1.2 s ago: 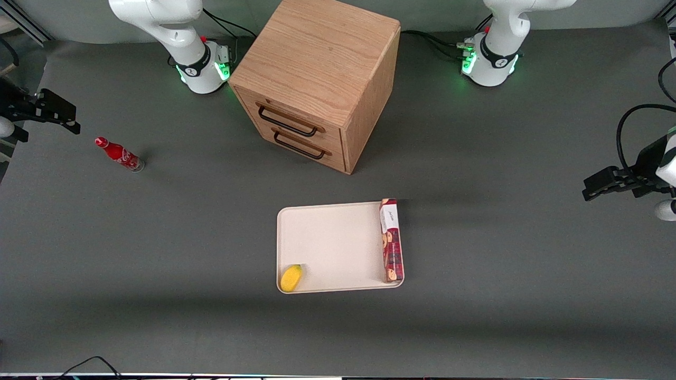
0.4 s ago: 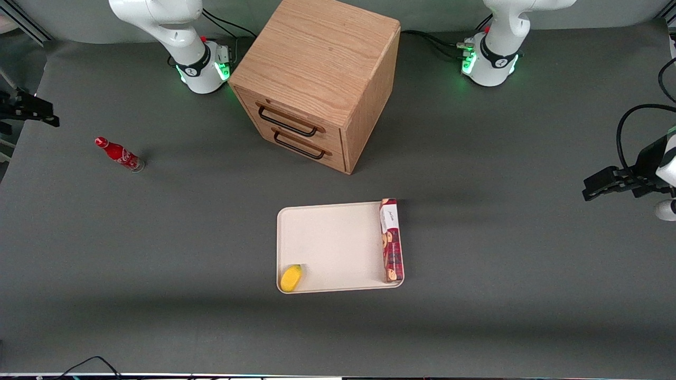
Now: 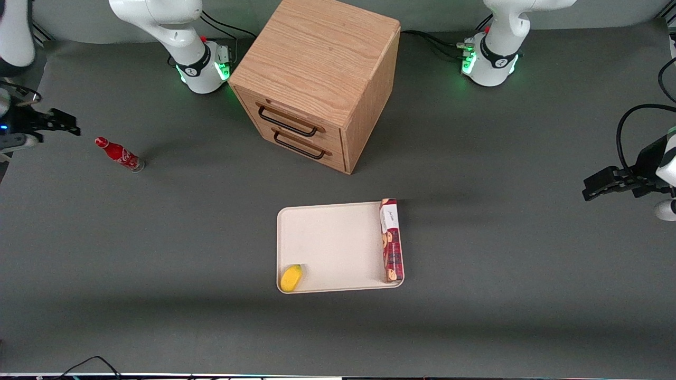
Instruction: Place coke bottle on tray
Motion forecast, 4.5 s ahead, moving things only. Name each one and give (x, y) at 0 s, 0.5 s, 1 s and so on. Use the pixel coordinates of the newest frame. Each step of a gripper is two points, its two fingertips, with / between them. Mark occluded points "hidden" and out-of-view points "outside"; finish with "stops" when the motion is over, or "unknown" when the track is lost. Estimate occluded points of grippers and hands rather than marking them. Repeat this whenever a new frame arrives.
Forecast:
red coke bottle: (120, 155) (120, 155) (120, 155) (107, 149) (93, 143) (146, 163) (247, 202) (265, 210) (277, 216) (288, 222)
left gripper: (78, 135)/(78, 127) (115, 142)/(115, 131) (110, 146)/(113, 139) (88, 139)/(95, 131) (65, 130)/(75, 121) (125, 152)/(134, 143) (242, 194)/(249, 186) (257, 197)/(264, 188) (265, 197)/(271, 187) (273, 197)/(279, 186)

